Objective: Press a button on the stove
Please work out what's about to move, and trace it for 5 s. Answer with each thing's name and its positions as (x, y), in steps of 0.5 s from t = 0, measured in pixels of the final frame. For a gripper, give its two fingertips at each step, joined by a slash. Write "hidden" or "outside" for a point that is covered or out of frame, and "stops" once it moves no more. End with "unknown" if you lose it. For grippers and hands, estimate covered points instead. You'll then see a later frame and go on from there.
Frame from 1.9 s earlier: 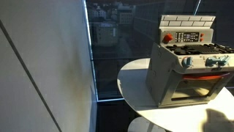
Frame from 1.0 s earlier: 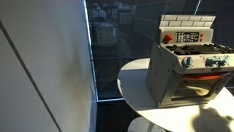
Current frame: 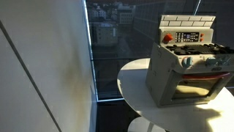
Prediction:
black robot gripper: outside outside outside outside (224, 40)/(233, 44) (218, 38)/(233, 42) (213, 37)/(228, 39) (211, 37)/(226, 39) (209, 37)/(225, 39) (207, 37)/(224, 40) (206, 36)/(223, 39)

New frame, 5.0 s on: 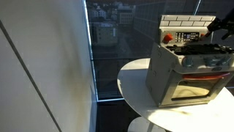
black robot gripper: (206, 36)/(223, 39) (205, 36)/(221, 38) (204, 36)/(220, 38) (203, 36)/(219, 38) (202, 35)/(218, 38) stops

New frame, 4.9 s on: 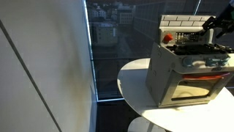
black robot gripper: (201, 35)/(217, 37) (203, 35)/(219, 37) (204, 34)/(220, 37) (205, 35)/(221, 38) (205, 35)/(221, 38) (204, 36)/(220, 38) (203, 36)/(219, 38) (203, 36)/(219, 38) (203, 36)/(219, 39) (209, 37)/(225, 40) (221, 43)/(230, 47)

